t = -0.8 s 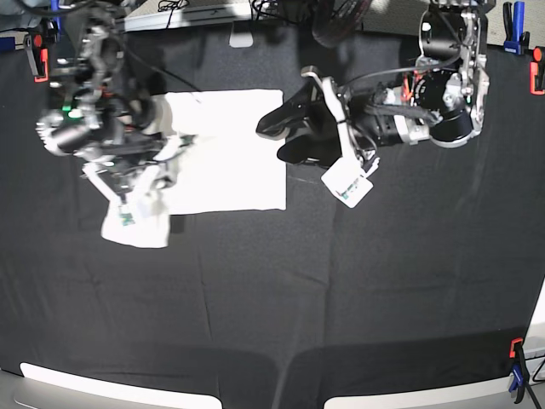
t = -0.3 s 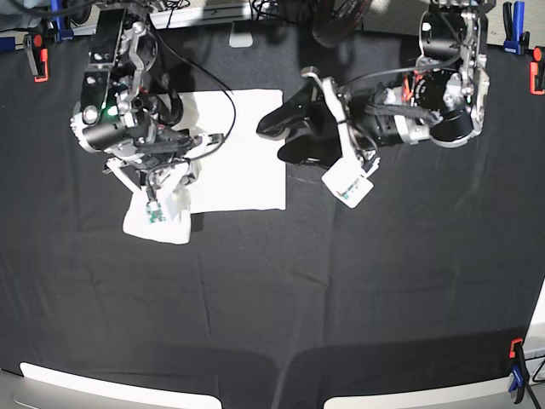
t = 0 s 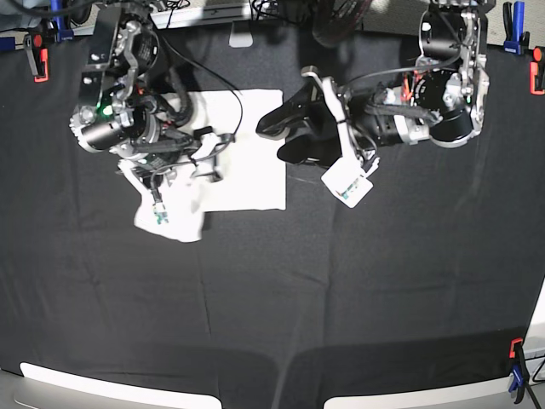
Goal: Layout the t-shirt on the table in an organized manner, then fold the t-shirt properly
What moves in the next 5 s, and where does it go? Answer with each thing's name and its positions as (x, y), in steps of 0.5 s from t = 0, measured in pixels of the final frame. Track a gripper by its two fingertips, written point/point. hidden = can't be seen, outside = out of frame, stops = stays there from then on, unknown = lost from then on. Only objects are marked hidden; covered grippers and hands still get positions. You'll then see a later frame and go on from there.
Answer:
white t-shirt: (213, 159) (214, 160) (215, 160) (215, 160) (215, 161) (218, 163) (229, 170) (232, 164) (232, 165) (233, 165) (240, 161)
robot's left gripper: (276, 147)/(259, 125) (276, 147)/(259, 125) (265, 162)/(246, 143) (208, 115)/(191, 92) (229, 93)/(212, 74) (263, 123)/(244, 106) (331, 185)/(308, 174) (339, 162)/(318, 150) (315, 144)/(294, 133) (313, 185)/(293, 175) (324, 196)/(304, 186)
robot's right gripper: (216, 181)/(192, 187) (247, 183)/(224, 191) (198, 237)/(173, 248) (91, 225)/(70, 229) (150, 229)/(131, 239) (166, 207)/(149, 216) (165, 190)/(147, 199) (167, 163)/(149, 172) (167, 160)/(149, 169) (189, 130)/(171, 139) (209, 119)/(191, 127)

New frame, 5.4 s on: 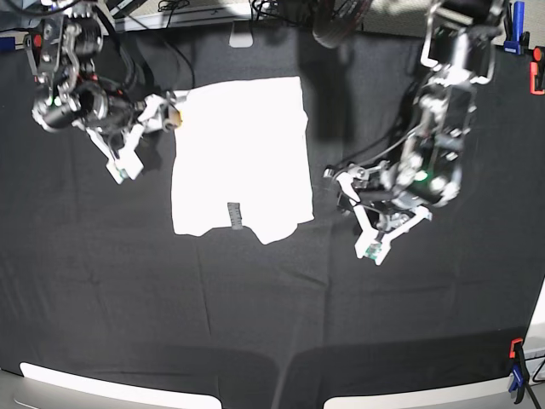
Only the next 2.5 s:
robot's left gripper: (364, 213)/(342, 204) (405, 156)/(381, 147) (463, 51)/(440, 41) outside outside outside
robot's right gripper: (171, 127)/(152, 133) (148, 100)/(127, 109) (147, 14)/(127, 23) outside outside outside

